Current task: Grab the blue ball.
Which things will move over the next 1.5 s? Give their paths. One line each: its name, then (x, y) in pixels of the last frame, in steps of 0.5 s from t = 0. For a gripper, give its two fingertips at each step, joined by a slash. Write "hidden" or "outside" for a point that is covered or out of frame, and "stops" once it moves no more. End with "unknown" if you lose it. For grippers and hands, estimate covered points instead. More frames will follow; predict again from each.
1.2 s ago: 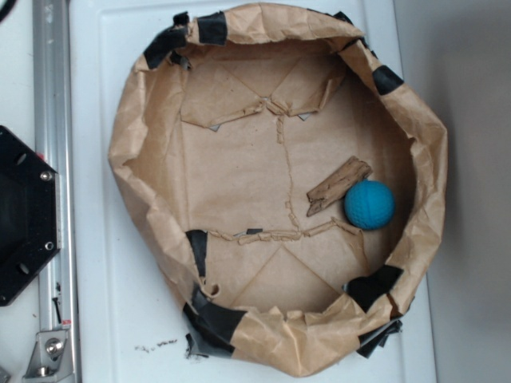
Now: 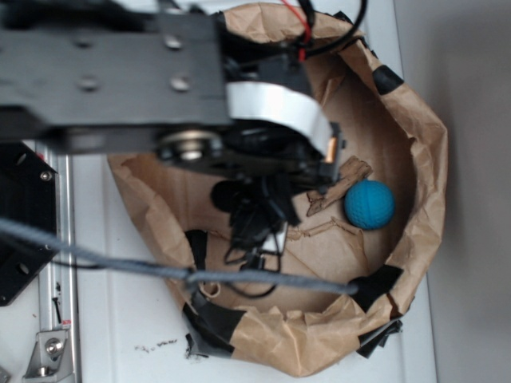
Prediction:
robot's right gripper: (282, 104)/(273, 195) (360, 124)/(343, 199) (392, 157)/(378, 217) (378, 158)/(367, 202)

